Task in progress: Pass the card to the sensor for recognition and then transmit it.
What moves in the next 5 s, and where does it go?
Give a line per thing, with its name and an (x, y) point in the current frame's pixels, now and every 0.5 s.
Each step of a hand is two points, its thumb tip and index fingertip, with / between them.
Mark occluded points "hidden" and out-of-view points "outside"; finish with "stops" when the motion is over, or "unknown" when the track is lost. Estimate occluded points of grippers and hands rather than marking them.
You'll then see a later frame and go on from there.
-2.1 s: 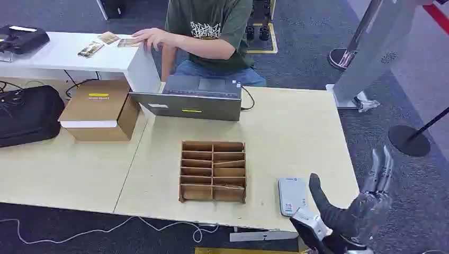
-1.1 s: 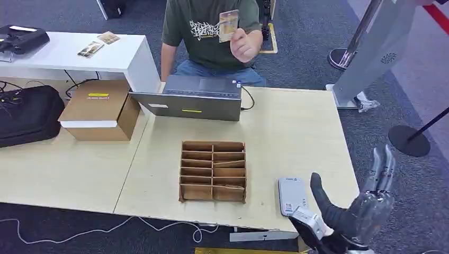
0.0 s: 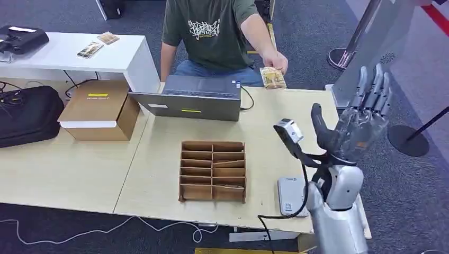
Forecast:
yellow printed card: (273, 78) (269, 78) (250, 90) (250, 90) (250, 90) (250, 90) hidden (259, 98) (259, 98) (260, 97) hidden
right hand (robot): (316, 106)/(363, 68) (260, 99)/(276, 57) (250, 100)/(253, 57) (250, 100)/(252, 58) (250, 99)/(251, 58) (251, 98)/(251, 64) (255, 97)/(254, 75) (255, 105)/(255, 66) (255, 109)/(257, 62) (256, 104)/(256, 71) (258, 98)/(257, 83)
hand (human) on the left: (277, 68)/(283, 72) (274, 69)/(279, 73) (255, 82)/(263, 84) (255, 82)/(263, 84) (255, 82)/(262, 85) (255, 83)/(262, 86) (256, 86)/(265, 87) (257, 88)/(265, 89) (257, 88)/(265, 90) (258, 88)/(266, 89) (259, 85)/(268, 86)

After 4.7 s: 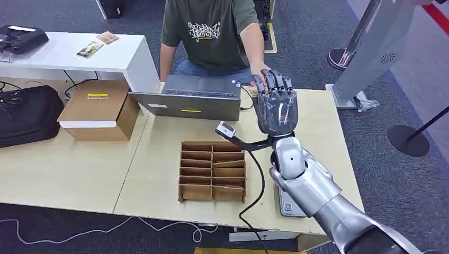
yellow printed card: (260, 97) hidden hidden (283, 92) (290, 117) (296, 142) (306, 158) (311, 176) (314, 194) (307, 194) (297, 199)
right hand (robot): (257, 100)/(255, 77) (259, 97)/(259, 86) (250, 98)/(249, 90) (295, 93)/(299, 84) (300, 119)/(305, 109) (306, 144)/(311, 135) (314, 160)/(321, 152) (319, 177)/(326, 169) (321, 196)/(327, 187) (314, 196)/(320, 187) (306, 199)/(313, 192)
hand (human) on the left: (258, 87)/(267, 88) (260, 84)/(269, 85) (253, 98)/(257, 102) (250, 100)/(253, 106) stops

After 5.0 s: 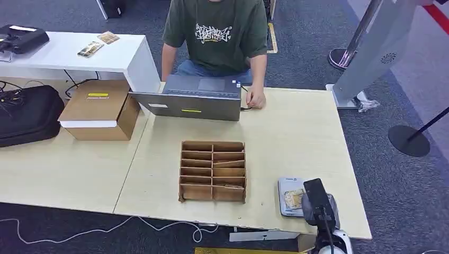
yellow printed card: (297, 199) (295, 196) (291, 192) (295, 192) (323, 173) (342, 171) (361, 169) (358, 152) (325, 112) (292, 72) hidden
right hand (robot): (306, 199)/(313, 192) (302, 195)/(309, 189) (298, 191)/(306, 185) (301, 192)/(309, 185) (325, 173)/(334, 167) (343, 174)/(351, 169) (362, 175)/(369, 171) (360, 159)/(367, 154) (326, 116)/(336, 111) (293, 74)/(305, 67) (265, 71)/(268, 62)
hand (human) on the left: (247, 100)/(250, 106) (246, 102)/(248, 107) (244, 102)/(247, 108) (246, 102)/(248, 108) (246, 101)/(248, 107) (245, 101)/(248, 107) (245, 101)/(248, 107) (247, 97)/(249, 104) (252, 88)/(252, 95) (257, 79)/(255, 86) (258, 70)/(265, 68)

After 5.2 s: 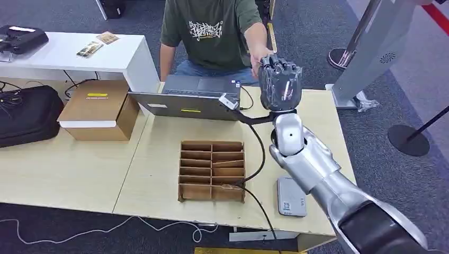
yellow printed card: hidden hidden hidden (213, 52) (181, 51) (148, 49) (129, 48) stops
right hand (robot): (262, 69)/(265, 60) (261, 71)/(262, 62) (259, 79)/(259, 51) (259, 88)/(259, 49) (262, 98)/(262, 60) (265, 107)/(265, 71) (271, 119)/(273, 84) (281, 135)/(288, 100) (326, 126)/(360, 89) (349, 136)/(392, 100) (314, 171)/(340, 132)
hand (human) on the left: (256, 72)/(264, 67) (255, 74)/(263, 69) (239, 60)/(240, 61) (233, 59)/(230, 63) (242, 76)/(240, 80) (250, 93)/(251, 98) (253, 103)/(254, 109) (246, 103)/(246, 110) (242, 104)/(242, 111) stops

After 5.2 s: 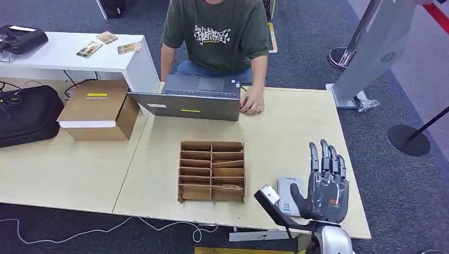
right hand (robot): (293, 185)/(311, 144) (294, 205)/(311, 161) (293, 222)/(306, 177) (275, 225)/(286, 180) (260, 208)/(273, 165) (250, 207)/(263, 165) (239, 197)/(253, 154) (237, 203)/(245, 162) (232, 205)/(235, 164) (225, 202)/(227, 162) (225, 202)/(226, 164)

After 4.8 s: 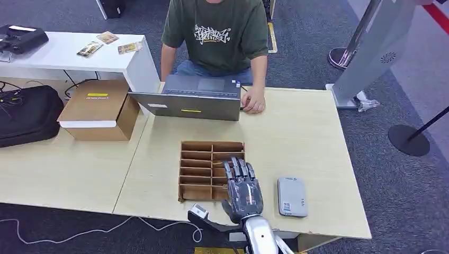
yellow printed card: (232, 188) (232, 188) (232, 188) hidden hidden hidden hidden hidden (302, 176) (336, 186) (352, 190)
wooden slotted card organizer: (213, 171) (213, 171) (213, 171) (213, 171) (213, 171) (213, 175) (214, 179) stops
right hand (robot): (224, 201)/(226, 163) (225, 203)/(225, 165) (226, 205)/(225, 166) (227, 202)/(225, 173) (229, 195)/(226, 182) (231, 191)/(229, 179) (233, 187)/(232, 175) (261, 171)/(264, 162) (308, 169)/(311, 163) (351, 183)/(352, 177) (367, 190)/(370, 183)
hand (human) on the left: (243, 104)/(244, 110) (243, 104)/(244, 110) (243, 104)/(244, 110) (243, 104)/(244, 110) (243, 104)/(244, 110) (243, 104)/(244, 110) (243, 104)/(244, 110) (243, 104)/(244, 110) (243, 104)/(244, 110) (244, 103)/(246, 110) (253, 102)/(253, 108)

